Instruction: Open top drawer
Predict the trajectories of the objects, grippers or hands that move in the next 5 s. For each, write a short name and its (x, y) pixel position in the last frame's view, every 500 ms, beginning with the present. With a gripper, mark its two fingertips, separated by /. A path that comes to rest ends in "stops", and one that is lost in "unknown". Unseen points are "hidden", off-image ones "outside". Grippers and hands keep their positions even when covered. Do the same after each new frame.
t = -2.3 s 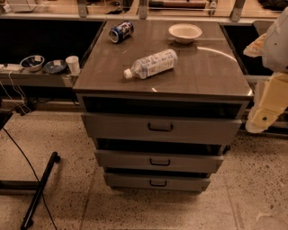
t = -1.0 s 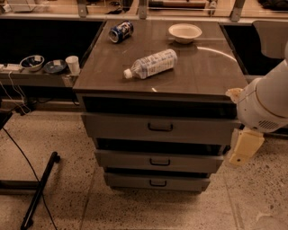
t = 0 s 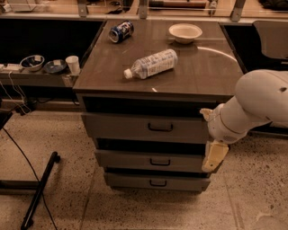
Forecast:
gray drawer with black handle: (161, 121) (161, 121) (161, 121) (161, 121) (161, 123) (161, 126) (161, 133) (161, 135) stops
robot gripper with yellow fingers: (201, 111)/(206, 169) (196, 114)/(201, 167) (194, 115)/(199, 162) (194, 113)/(198, 154) (196, 116)/(197, 144) (198, 124)/(199, 140) (204, 132)/(206, 148) (207, 139)/(216, 169) (208, 142)/(221, 181) (207, 140)/(221, 181) (204, 130)/(212, 161)

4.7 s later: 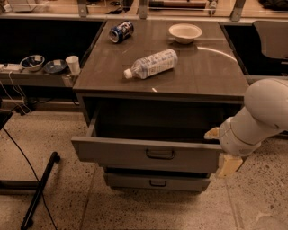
gray drawer with black handle: (161, 136) (161, 136) (161, 136) (161, 136) (161, 136) (161, 144) (161, 151) stops
robot gripper with yellow fingers: (205, 137)/(218, 176) (204, 127)/(210, 154) (199, 128)/(202, 145) (193, 134)/(195, 143) (187, 139)/(189, 141) (187, 153)/(189, 155) (187, 166)/(190, 169) (196, 161)/(199, 165) (206, 143)/(209, 147) (213, 128)/(216, 138) (212, 121)/(217, 149)

